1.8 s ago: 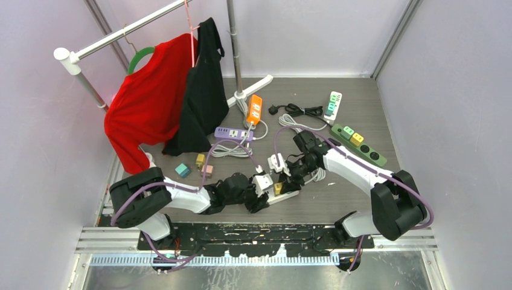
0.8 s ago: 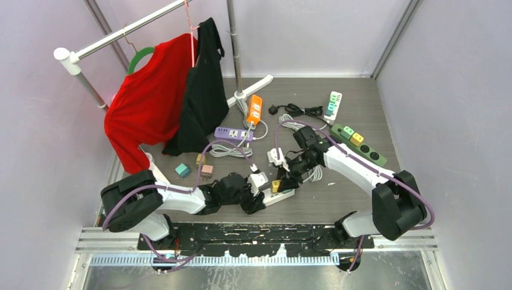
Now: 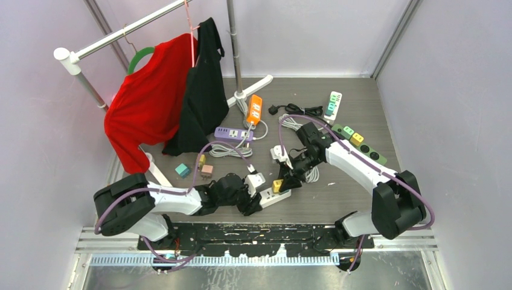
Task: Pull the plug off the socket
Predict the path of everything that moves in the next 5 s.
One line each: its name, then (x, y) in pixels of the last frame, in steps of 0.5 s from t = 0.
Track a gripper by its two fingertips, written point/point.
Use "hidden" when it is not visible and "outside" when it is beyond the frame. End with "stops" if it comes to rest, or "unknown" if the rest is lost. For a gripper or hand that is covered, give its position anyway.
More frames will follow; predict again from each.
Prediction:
yellow plug: (278, 185) (273, 171) (266, 163) (265, 162) (265, 163) hidden hidden hidden hidden hidden hidden
robot's left gripper: (256, 198)/(261, 208) (247, 184)/(260, 203) (241, 169)/(260, 180) (247, 165)/(269, 176) (249, 164)/(270, 174) (253, 160)/(271, 169) (259, 159)/(268, 164) (232, 171)/(241, 175) (198, 180)/(207, 179) (189, 189)/(198, 186) (181, 188)/(203, 180)
robot's right gripper: (279, 190)/(277, 183) (274, 176)/(274, 171) (263, 163)/(265, 164) (262, 161)/(265, 163) (262, 162)/(265, 163) (262, 162)/(264, 163) (262, 162)/(265, 163) (262, 166)/(268, 166) (263, 166)/(270, 166) (269, 164)/(275, 160) (272, 161)/(279, 157)

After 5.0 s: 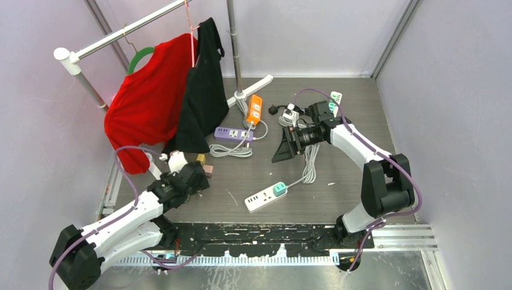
robot's left gripper: (180, 188)/(203, 180) (192, 183)/(212, 176) (214, 182)/(231, 180) (234, 178)/(247, 193) (250, 185)/(258, 207) (259, 184)/(268, 203) (265, 192)/(269, 202) (267, 191)/(272, 202) (269, 190)/(274, 201) stops
robot's right gripper: (272, 161)/(279, 157) (277, 168)/(281, 157) (285, 180)/(284, 161) (291, 193)/(284, 170) (283, 195)/(277, 177) (282, 195)/(277, 184) (282, 194)/(278, 187) (281, 193)/(278, 186) (285, 194)/(281, 187) stops

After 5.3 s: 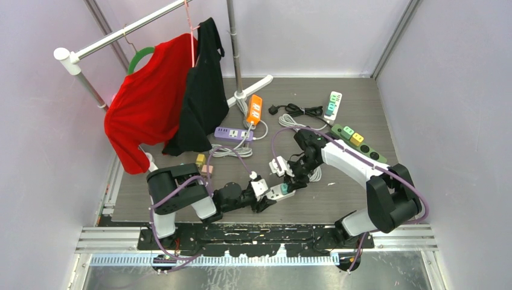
teal plug: (286, 188) (287, 190) (288, 188) (288, 189) (286, 186) (281, 180) (278, 170) (277, 165) (278, 165) hidden hidden
robot's left gripper: (271, 189)/(276, 200) (272, 189)/(277, 200) (273, 189)/(278, 200) (273, 190)/(278, 200) (273, 189)/(278, 200) (266, 182)/(276, 200) (256, 178)/(273, 192) (256, 168)/(276, 175) (265, 164)/(284, 169) (272, 165)/(281, 168) (243, 171)/(252, 173)
robot's right gripper: (287, 191)/(285, 184) (289, 195)/(284, 188) (291, 191)/(287, 185) (288, 195)/(284, 188) (288, 193)/(284, 187) (279, 172)/(280, 168) (275, 164)/(278, 163) stops

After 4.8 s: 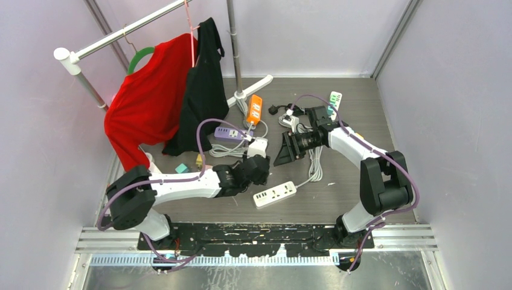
robot's left gripper: (257, 169)/(267, 172) (219, 177)/(229, 179) (193, 176)/(203, 175) (186, 176)/(195, 173) (188, 177)/(197, 175) (188, 177)/(197, 175) (188, 177)/(198, 175) (187, 178)/(201, 175) (207, 177)/(225, 176) (219, 174)/(234, 181) (215, 172)/(231, 178)
robot's right gripper: (274, 165)/(279, 162) (275, 166)/(280, 163) (275, 166)/(280, 163) (275, 166)/(280, 163) (275, 167)/(280, 163) (275, 167)/(280, 164) (275, 167)/(280, 164) (275, 167)/(280, 164) (284, 180)/(283, 165) (291, 198)/(286, 175) (285, 207)/(275, 186)

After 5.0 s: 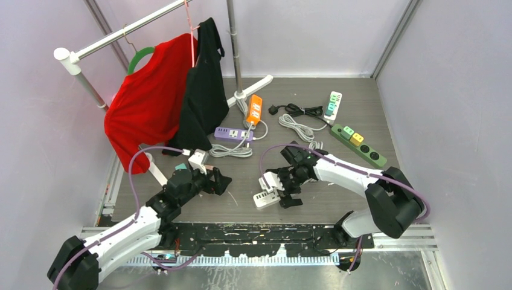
white power strip: (274, 195) (273, 190) (267, 151) (263, 116) (264, 103) stops
robot's right gripper: (284, 207)/(275, 186) (281, 200)/(276, 188) (270, 166)/(273, 156) (256, 89)/(266, 92) (260, 99)/(269, 104) (258, 97)/(274, 103) (287, 113)/(303, 105) (335, 120)/(354, 118) (327, 110)/(347, 111) (340, 125)/(360, 120) (340, 139)/(358, 131)

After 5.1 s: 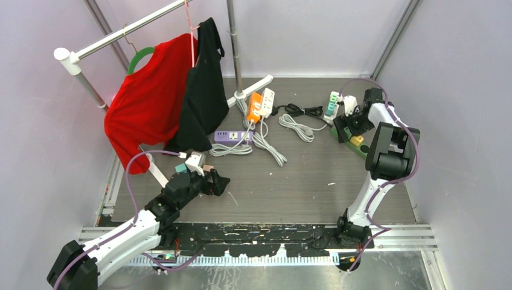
white power strip: (266, 103) (266, 103) (266, 103) (265, 102) (265, 102) (268, 107) (273, 113) stops
green power strip with plugs: (358, 145) (357, 147) (347, 147) (339, 133) (324, 124) (302, 166) (294, 189) stops
robot's left gripper: (213, 173)/(229, 178) (213, 173)/(229, 178) (212, 173)/(229, 178) (212, 173)/(228, 178) (212, 173)/(228, 178) (212, 172)/(228, 177) (212, 172)/(228, 177) (213, 173)/(229, 178) (227, 182)/(241, 192) (254, 196)/(261, 220) (267, 190)/(273, 210)
robot's right gripper: (340, 142)/(356, 133) (344, 143)/(352, 138) (336, 142)/(344, 138) (327, 123)/(335, 121) (310, 117)/(316, 113) (287, 170)/(287, 160) (284, 198)/(280, 188) (287, 204)/(279, 185) (292, 195)/(285, 172) (297, 202)/(289, 179) (297, 202)/(288, 180)

